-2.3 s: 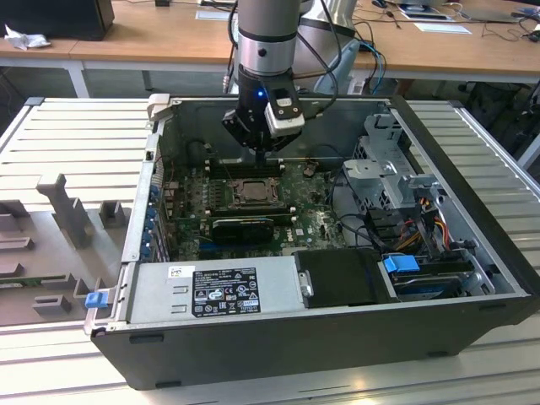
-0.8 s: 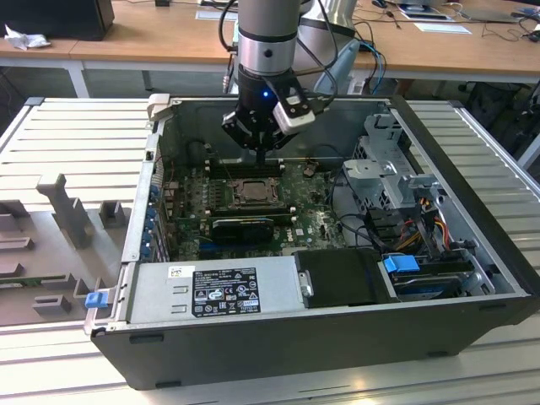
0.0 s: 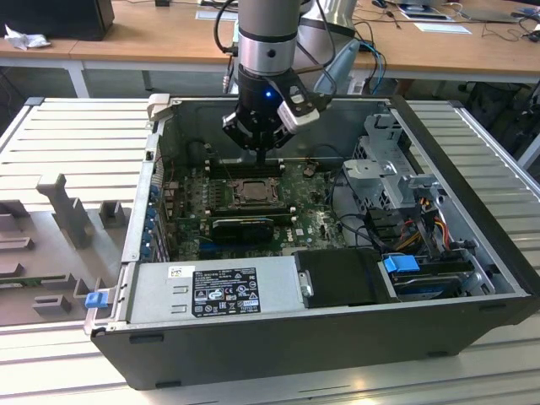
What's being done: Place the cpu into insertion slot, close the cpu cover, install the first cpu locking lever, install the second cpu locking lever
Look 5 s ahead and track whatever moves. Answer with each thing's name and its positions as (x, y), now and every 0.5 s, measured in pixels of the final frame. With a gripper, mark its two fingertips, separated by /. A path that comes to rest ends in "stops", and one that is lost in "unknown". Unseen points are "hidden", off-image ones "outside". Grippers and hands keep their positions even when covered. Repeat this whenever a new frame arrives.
gripper: (260, 166)/(260, 166) (260, 166)/(260, 166) (260, 166)/(259, 166) (259, 166)/(258, 167) (259, 167)/(259, 167) (259, 167)/(259, 167) (253, 167)/(252, 167) (238, 168)/(238, 168) (225, 168)/(225, 168) (216, 166)/(215, 166) (213, 162)/(213, 162)

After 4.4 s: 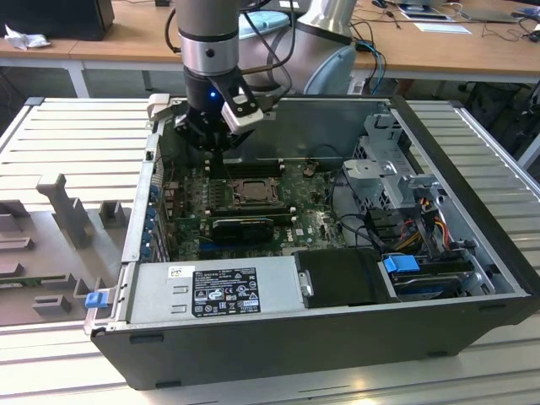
first metal CPU locking lever: (226, 170) (226, 170) (226, 170) (227, 169) (229, 169) (240, 170) (251, 172) stops
gripper: (217, 167)/(216, 167) (213, 162)/(213, 163) (213, 160)/(213, 160) (214, 160)/(214, 160) (219, 160)/(219, 160) (227, 160)/(227, 160) (233, 160)/(233, 160) (237, 161)/(237, 161) (243, 159)/(242, 159) (244, 162)/(244, 162) (245, 163)/(245, 163)

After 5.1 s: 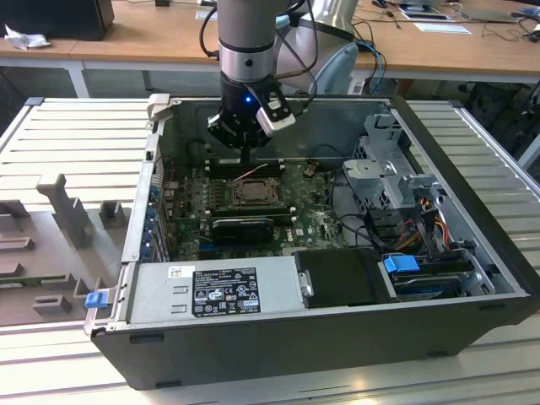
gripper: (245, 163)/(245, 163) (245, 163)/(245, 163) (246, 166)/(246, 166) (250, 167)/(250, 167) (254, 168)/(253, 168) (258, 169)/(257, 169) (261, 170)/(261, 170) (261, 173)/(261, 173) stops

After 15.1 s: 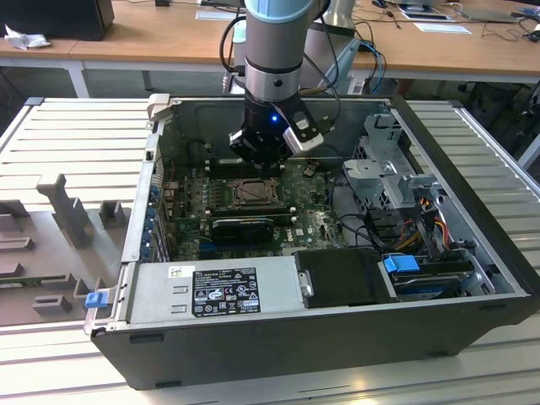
gripper: (265, 177)/(264, 177) (265, 177)/(264, 177) (265, 180)/(265, 180) (266, 181)/(265, 181) (266, 184)/(266, 184) (264, 188)/(264, 188) (264, 194)/(264, 194) (260, 195)/(260, 195) (256, 196)/(256, 196) (249, 198)/(249, 198) (248, 202)/(248, 202)

